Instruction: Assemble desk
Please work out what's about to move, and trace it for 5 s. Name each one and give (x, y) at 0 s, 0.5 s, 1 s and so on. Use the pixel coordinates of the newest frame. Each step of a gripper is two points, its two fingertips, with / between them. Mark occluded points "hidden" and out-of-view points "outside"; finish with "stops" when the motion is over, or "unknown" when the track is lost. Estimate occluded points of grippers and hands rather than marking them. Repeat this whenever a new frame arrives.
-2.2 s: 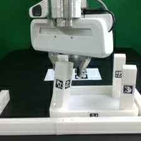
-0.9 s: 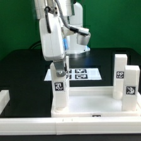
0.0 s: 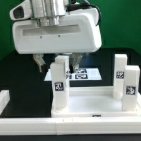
white desk leg: (59, 86) (60, 86) (63, 87) (62, 89) (62, 89) (62, 89) (62, 89) (61, 89) (61, 90) (62, 90) (62, 90)
gripper: (48, 72)/(70, 74) (50, 72)/(64, 73) (55, 74)/(58, 76) (58, 74)/(53, 78) (55, 73)/(65, 77) (48, 74)/(72, 76) (53, 75)/(64, 76) (56, 74)/(57, 78) (59, 74)/(53, 79) (59, 75)/(69, 81) (49, 77)/(71, 80)

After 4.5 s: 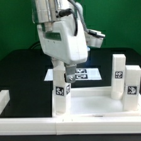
gripper: (59, 75)/(69, 81) (49, 77)/(71, 80) (56, 77)/(62, 79) (63, 77)/(58, 81) (64, 78)/(67, 84) (58, 79)/(73, 84) (55, 80)/(69, 83) (57, 80)/(60, 84) (62, 80)/(59, 85) (62, 80)/(73, 87) (53, 81)/(79, 83)

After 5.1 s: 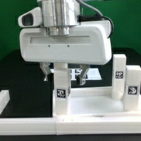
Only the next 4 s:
white desk leg: (63, 91) (63, 91) (63, 91) (63, 91) (62, 91) (62, 91) (62, 91) (61, 91) (60, 91)
gripper: (52, 81)/(78, 84) (58, 82)/(66, 84) (61, 81)/(62, 85) (64, 80)/(57, 84) (65, 78)/(63, 87) (54, 78)/(70, 84) (57, 80)/(67, 84) (60, 80)/(59, 84) (62, 80)/(56, 85)

